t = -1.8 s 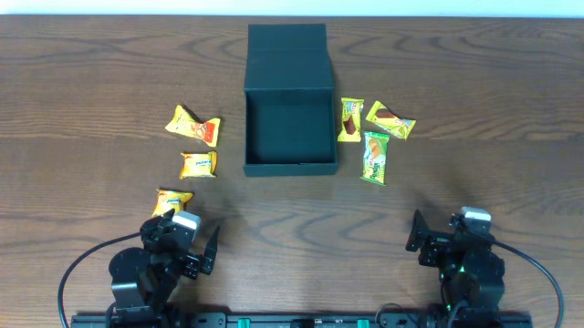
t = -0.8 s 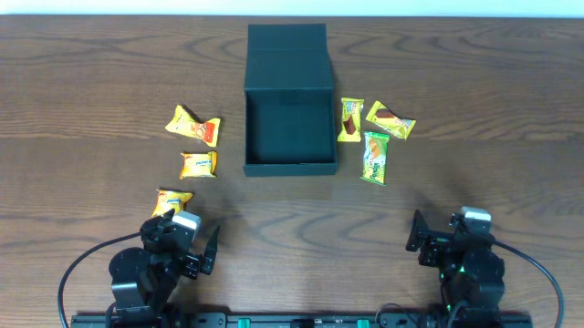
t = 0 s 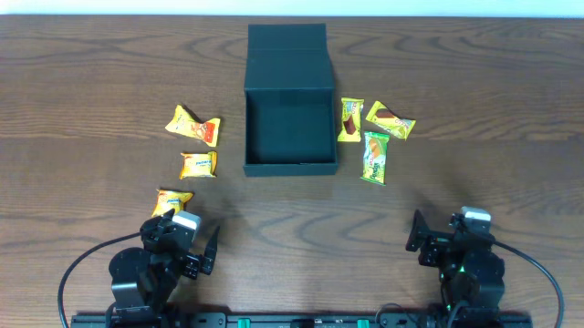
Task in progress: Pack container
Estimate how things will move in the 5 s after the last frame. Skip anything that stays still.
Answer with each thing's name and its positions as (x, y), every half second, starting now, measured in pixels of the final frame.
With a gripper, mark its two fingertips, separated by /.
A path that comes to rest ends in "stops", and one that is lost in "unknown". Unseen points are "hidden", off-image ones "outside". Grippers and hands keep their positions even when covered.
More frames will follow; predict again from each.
robot's right gripper: (418, 212)/(465, 219) (400, 200)/(419, 215) (403, 180)/(413, 198) (376, 156)/(399, 190) (378, 162)/(397, 183) (368, 160)/(401, 177) (362, 159)/(395, 174) (366, 166)/(389, 173) (372, 176)/(389, 180) (365, 111)/(380, 113) (353, 139)/(395, 148)

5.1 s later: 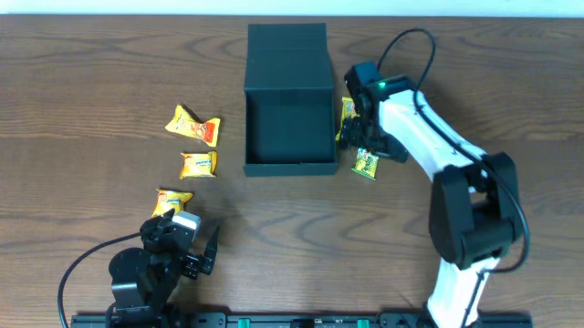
green snack packet: (369, 154) (371, 155) (371, 154) (371, 134) (356, 95) (364, 88) (367, 85) (367, 85) (366, 86) (366, 81) (358, 40)
robot's right gripper: (353, 149)/(394, 159) (359, 157)/(388, 167) (365, 157)/(378, 161) (369, 142)/(374, 144) (329, 67)/(335, 67) (344, 64)/(375, 64) (357, 77)/(385, 70) (359, 86)/(383, 80) (363, 91)/(373, 89) (367, 85)/(368, 85) (352, 48)/(352, 48)

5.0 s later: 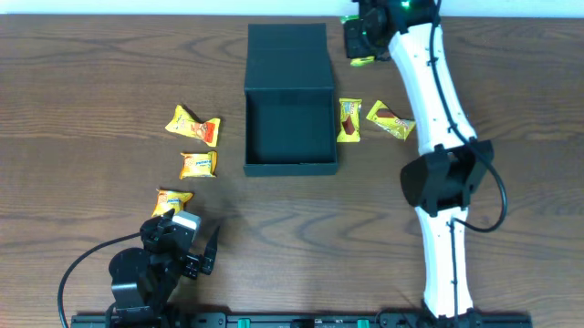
green snack packet: (358, 40) (297, 80) (292, 111) (316, 113) (317, 128) stops
yellow chocolate snack packet: (391, 120) (391, 120) (391, 120) (391, 120) (391, 120) (391, 120) (391, 120) (391, 122) (393, 108) (394, 91) (322, 92)
robot's right gripper: (352, 48)/(352, 48) (297, 87)/(298, 86) (290, 125)/(290, 125) (309, 114)/(325, 115) (310, 111)/(310, 111) (362, 82)/(402, 71) (390, 122)/(427, 111) (382, 131)/(408, 119) (392, 128)/(396, 126) (389, 86)/(393, 85) (304, 73)/(307, 72)

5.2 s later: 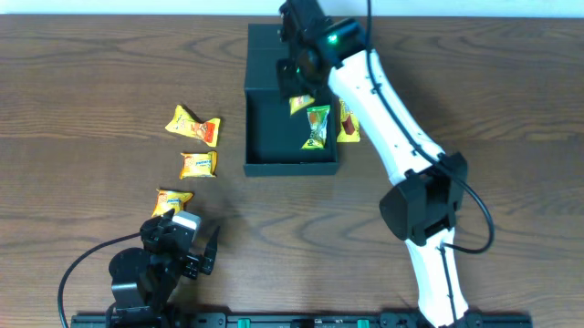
yellow chocolate snack packet: (297, 92) (301, 116) (300, 127) stops
robot's right gripper: (292, 88)/(294, 88) (299, 117)/(302, 117) (297, 128)/(301, 128) (296, 128)/(300, 129) (292, 126)/(312, 129) (300, 102)/(303, 102) (280, 112)/(280, 112) (286, 132)/(286, 132) (291, 125)/(291, 125) (289, 120)/(289, 120) (339, 62)/(343, 62)

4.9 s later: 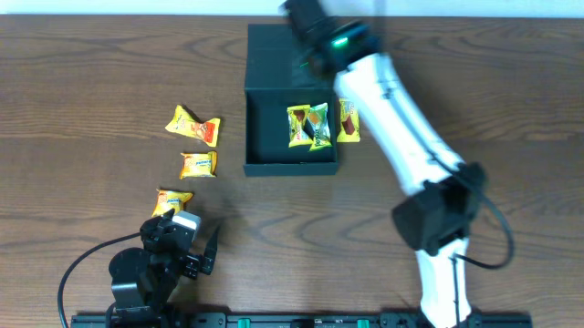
yellow chocolate snack packet: (349, 120) (349, 120) (349, 120) (351, 121) (352, 116) (353, 101) (303, 62) (281, 124) (278, 123) (275, 125) (275, 127)
robot's right gripper: (313, 69)/(315, 69) (341, 117)/(374, 121) (342, 118)/(369, 121) (344, 128)/(369, 130) (351, 129)/(359, 130) (355, 114)/(357, 115) (300, 81)/(301, 81) (286, 135)/(286, 135) (283, 132)/(283, 132) (277, 136)/(277, 136) (277, 139)/(277, 139)

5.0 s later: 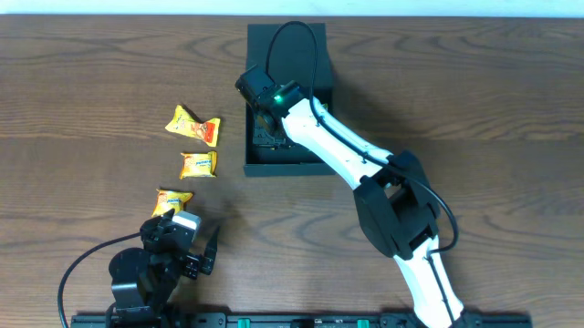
robot's right gripper: (277, 139)/(277, 139) (271, 138)/(288, 139) (269, 136)/(291, 137) (269, 108)/(269, 108) (263, 130)/(263, 130) (266, 140)/(266, 140) (257, 139)/(271, 135) (260, 132)/(273, 129) (261, 130)/(276, 127) (260, 108)/(279, 105) (393, 47)/(449, 53)

